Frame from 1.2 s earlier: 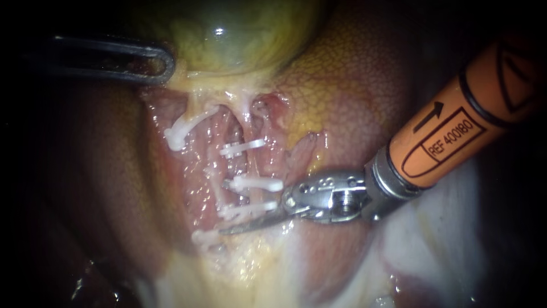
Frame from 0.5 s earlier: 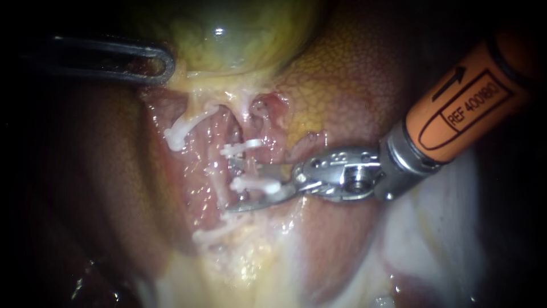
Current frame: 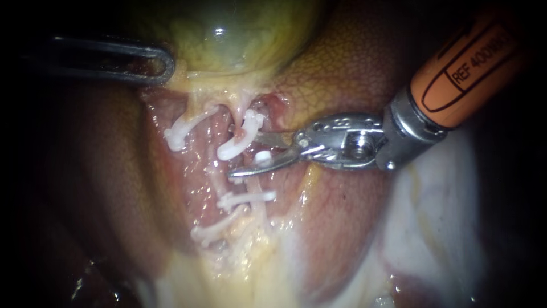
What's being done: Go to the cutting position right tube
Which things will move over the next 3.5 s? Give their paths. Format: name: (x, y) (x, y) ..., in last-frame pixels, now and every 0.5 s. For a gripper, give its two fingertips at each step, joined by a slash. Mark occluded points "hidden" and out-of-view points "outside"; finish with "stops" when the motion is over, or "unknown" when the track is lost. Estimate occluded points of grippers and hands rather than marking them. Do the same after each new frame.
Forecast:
white surgical clip: (241, 135) (241, 140) (240, 144) (240, 147) (243, 146) (243, 146) (236, 149) (236, 147)
white surgical clip: (253, 165) (249, 173) (246, 180) (244, 185) (247, 186) (252, 187) stops
right gripper: (228, 175)/(234, 134) (228, 178)/(234, 142) (228, 181)/(233, 149) (227, 182)/(232, 153) (231, 180)/(233, 149) (232, 180)/(230, 148) (225, 184)/(218, 152) (225, 181)/(210, 150)

